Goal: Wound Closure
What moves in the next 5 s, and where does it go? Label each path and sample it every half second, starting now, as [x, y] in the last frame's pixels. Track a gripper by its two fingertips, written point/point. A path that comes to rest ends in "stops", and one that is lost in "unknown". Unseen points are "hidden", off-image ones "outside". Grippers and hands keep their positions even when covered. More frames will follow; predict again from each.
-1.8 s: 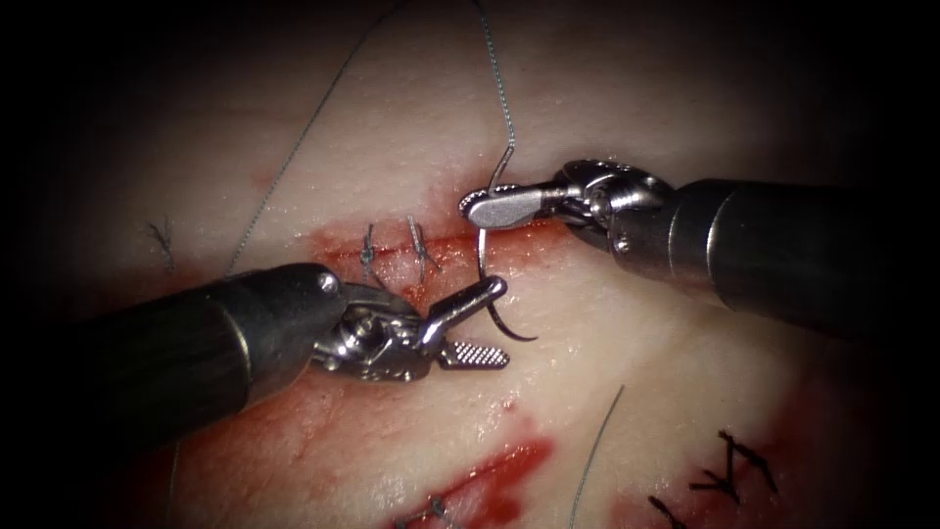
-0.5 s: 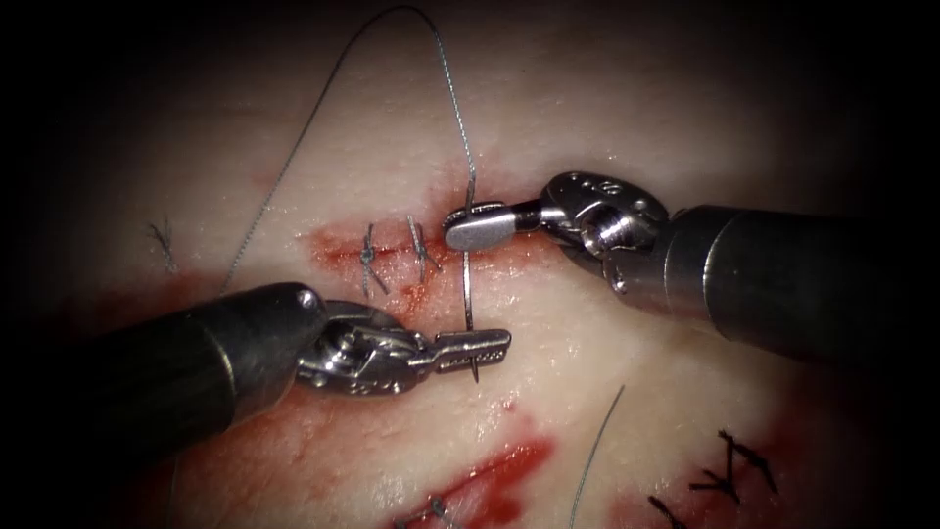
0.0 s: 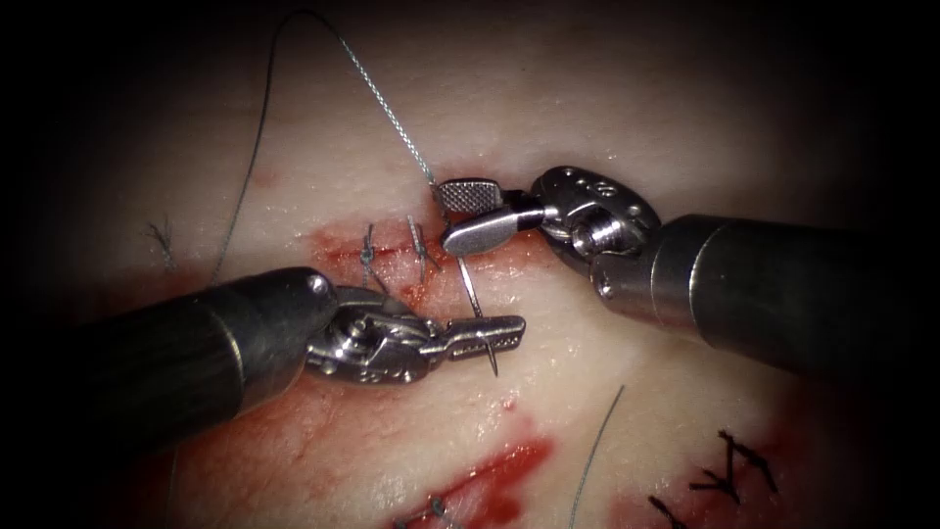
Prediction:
curved suture needle: [464, 276] [464, 285] [468, 291] [486, 275] [503, 259] [493, 225] [489, 194] [476, 178] [466, 181] [458, 187] [460, 191]
gray braided suture thread: [291, 129] [291, 132] [294, 138] [297, 135] [300, 133] [286, 135] [276, 150] [272, 162] [265, 173] [260, 184] [259, 189]
left gripper: [523, 320]/[520, 339] [521, 331]/[517, 348] [526, 338]/[521, 354] [507, 319]/[503, 349] [488, 301]/[485, 345] [480, 276]/[482, 289] [474, 264]/[477, 278] [472, 276]/[474, 292] [467, 280]/[470, 300] [463, 282]/[466, 307] [460, 284]/[463, 309]
right gripper: [436, 193]/[444, 244] [427, 213]/[435, 260] [419, 219]/[423, 259] [438, 202]/[441, 233] [457, 184]/[459, 207] [458, 151]/[455, 173] [454, 129]/[451, 150] [444, 118]/[441, 140] [434, 123]/[431, 145] [426, 131]/[423, 151] [428, 134]/[425, 154]

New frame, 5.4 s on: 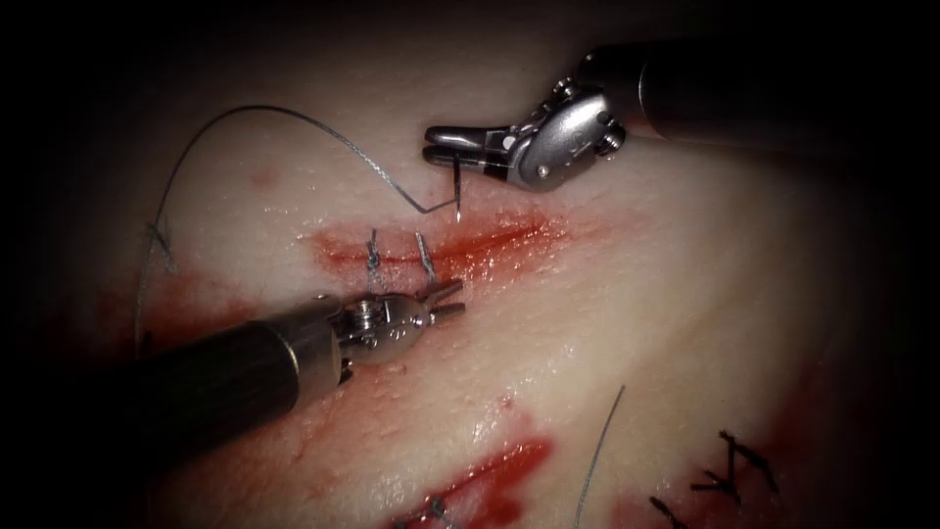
curved suture needle: [457, 191] [456, 219] [455, 237] [453, 216] [451, 211] [448, 234] [452, 260] [457, 257] [458, 241] [459, 233] [464, 255]
gray braided suture thread: [257, 193] [256, 215] [257, 224] [261, 183] [269, 151] [281, 138] [281, 160] [286, 163] [297, 145] [299, 144] [298, 164]
left gripper: [461, 284]/[464, 309] [464, 280]/[467, 309] [465, 279]/[469, 310] [462, 285]/[465, 311] [455, 289]/[458, 313] [443, 293]/[446, 317] [427, 295]/[431, 319] [423, 284]/[422, 320] [457, 264]/[450, 322] [485, 263]/[483, 297] [495, 295]/[496, 312]
right gripper: [426, 134]/[423, 153] [428, 161]/[425, 179] [429, 180]/[425, 196] [427, 159]/[423, 178] [421, 152]/[418, 172] [411, 170]/[410, 190] [413, 202]/[416, 229] [459, 182]/[465, 221] [532, 140]/[539, 175] [540, 139]/[546, 174] [532, 153]/[536, 182]

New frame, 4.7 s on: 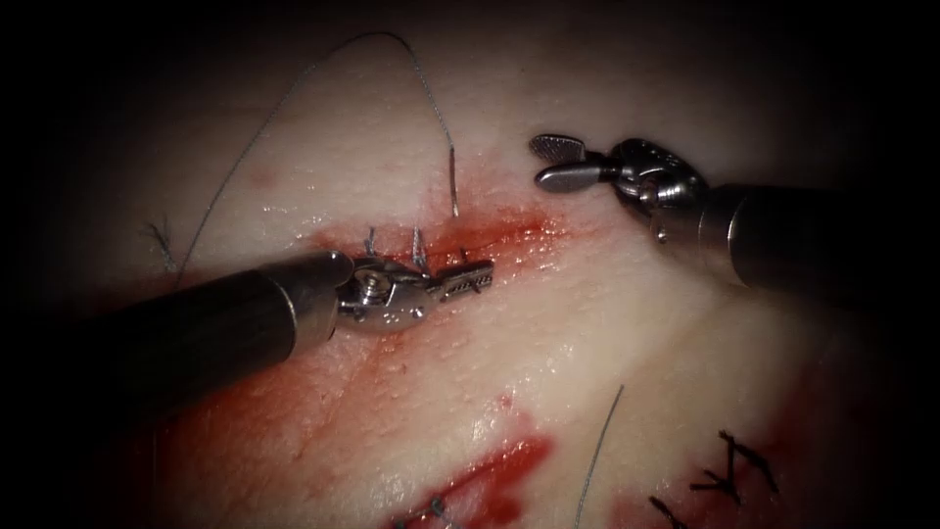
curved suture needle: [460, 229] [468, 272] [476, 315] [476, 286] [484, 224] [489, 241] [502, 255] [511, 264] [508, 264] [513, 262] [518, 260]
gray braided suture thread: [301, 144] [296, 177] [291, 211] [299, 237] [331, 253] [331, 241] [329, 240] [329, 241] [328, 240] [333, 240] [337, 241]
left gripper: [491, 264]/[492, 279] [498, 316]/[498, 335] [506, 367]/[504, 390] [510, 350]/[511, 374] [525, 295]/[528, 319] [531, 292]/[534, 314] [544, 302]/[545, 324] [551, 313]/[551, 335] [543, 310]/[543, 332] [517, 297]/[518, 315] [492, 284]/[493, 298]
right gripper: [530, 144]/[536, 179] [532, 159]/[536, 184] [535, 173]/[536, 188] [533, 189]/[536, 203] [521, 195]/[540, 228] [502, 225]/[521, 248] [476, 226]/[489, 251] [464, 216]/[472, 243] [459, 220]/[458, 233] [464, 208]/[463, 225] [469, 197]/[468, 216]

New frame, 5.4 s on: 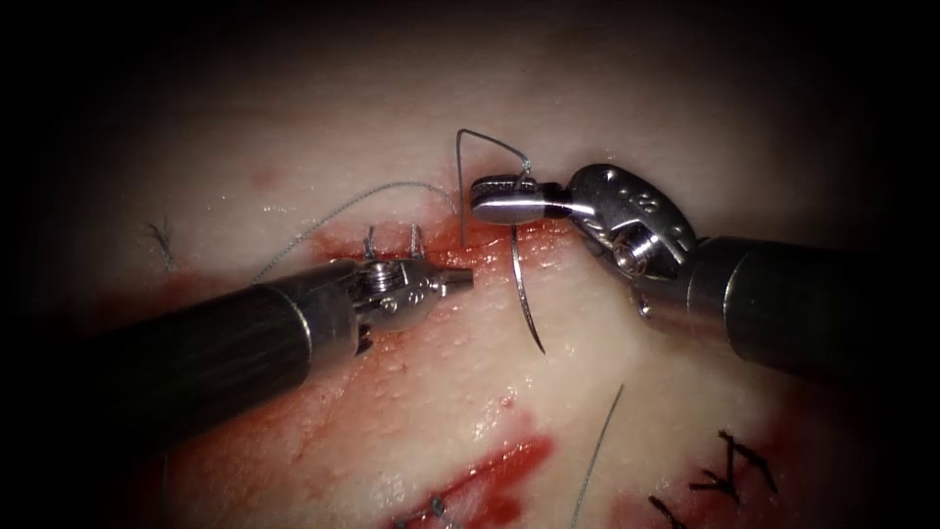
curved suture needle: [521, 259] [522, 261] [517, 260] [490, 245] [462, 231] [450, 224] [450, 221] [446, 233] stops
gray braided suture thread: [341, 241] [333, 251] [325, 258] [317, 254] [309, 250] stops
left gripper: [472, 273]/[473, 285] [463, 255]/[463, 265] [455, 240]/[454, 250] [452, 242]/[448, 261] [449, 243]/[442, 271] [447, 246]/[437, 276] [444, 249]/[434, 278] [436, 244]/[428, 279] [420, 223]/[423, 281] [455, 289]/[461, 331] [461, 317]/[466, 345]
right gripper: [473, 188]/[472, 209] [473, 191]/[472, 212] [469, 190]/[468, 212] [446, 177]/[444, 198] [424, 164]/[421, 185] [414, 156]/[410, 177] [412, 152]/[408, 172] [409, 165]/[404, 186] [407, 169]/[399, 190] [411, 165]/[405, 185] [410, 159]/[402, 179]

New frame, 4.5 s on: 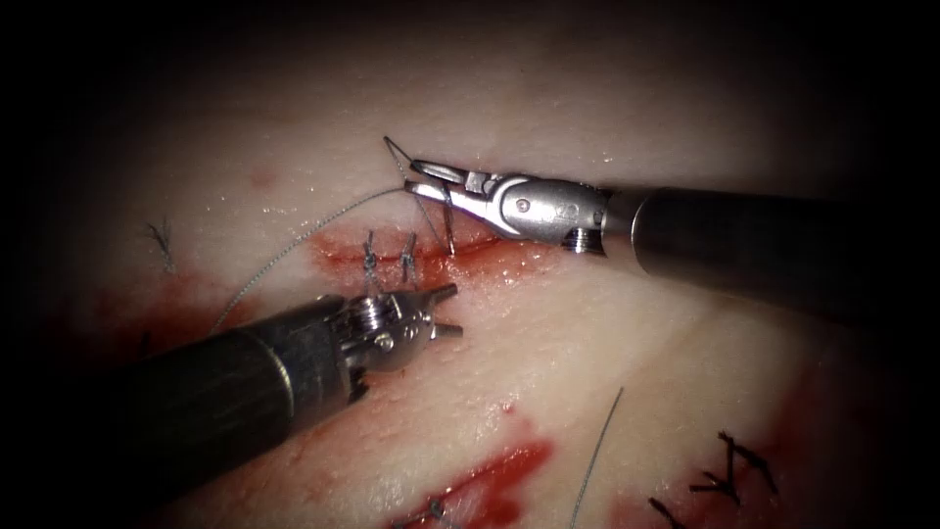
curved suture needle: [449, 235] [448, 235] [451, 232] [450, 231] [452, 232] [455, 248] [457, 250] [459, 239] [457, 231] [459, 255] [469, 334]
gray braided suture thread: [308, 248] [305, 245] [306, 242] [307, 241] [312, 239] [318, 237] [324, 238] [329, 239] [331, 237] [325, 245] [307, 268]
left gripper: [455, 289]/[461, 331] [461, 317]/[466, 345] [462, 316]/[465, 343] [459, 316]/[462, 341] [455, 316]/[457, 338] [439, 314]/[441, 333] [442, 301]/[442, 328] [462, 282]/[459, 323] [487, 268]/[486, 291] [487, 286]/[490, 305] [490, 372]/[489, 394]
right gripper: [411, 165]/[405, 185] [410, 159]/[402, 179] [412, 149]/[405, 170] [410, 145]/[403, 167] [414, 153]/[409, 172] [418, 187]/[414, 204] [457, 191]/[455, 211] [522, 165]/[524, 192] [557, 160]/[559, 188] [559, 174]/[560, 194] [544, 204]/[543, 217]

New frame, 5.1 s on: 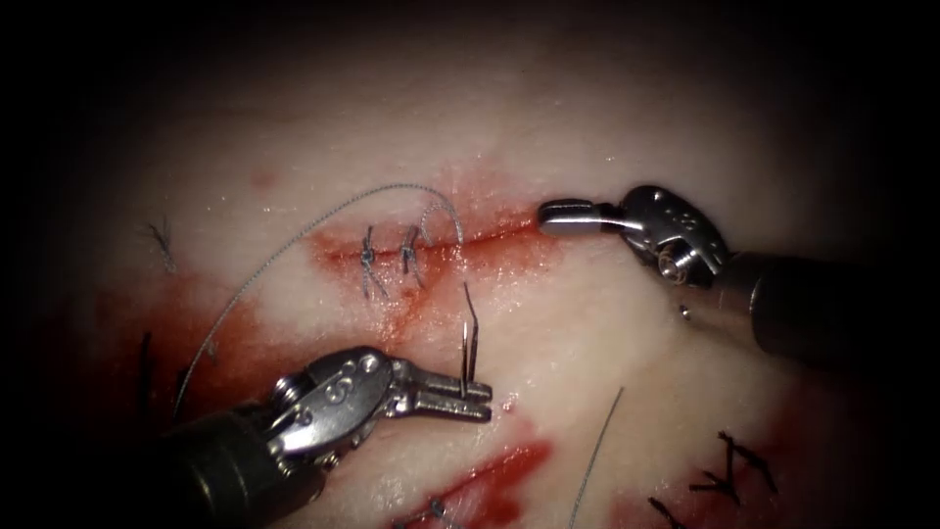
curved suture needle: [472, 353] [392, 386] [399, 404] [366, 367] [214, 370] [73, 401] [90, 395] [107, 388] [123, 382] [57, 351] [91, 365]
gray braided suture thread: [303, 273] [303, 279] [303, 294] [358, 322] [374, 379] [320, 320] [322, 347] [324, 374] [326, 401] [338, 396] [336, 395]
left gripper: [491, 392]/[489, 414] [402, 461]/[399, 492] [411, 485]/[408, 517] [370, 441]/[373, 473] [217, 447]/[232, 476] outside outside outside [129, 444]/[147, 464] [83, 409]/[102, 428] [107, 413]/[127, 430]
right gripper: [540, 210]/[539, 222] [468, 264]/[480, 335] [449, 260]/[449, 287] [430, 339]/[430, 353] [336, 439]/[344, 483] [477, 282]/[480, 364] [437, 346]/[444, 419] [397, 410]/[407, 473] [357, 475]/[370, 527] [454, 314]/[466, 389] [461, 263]/[473, 333]

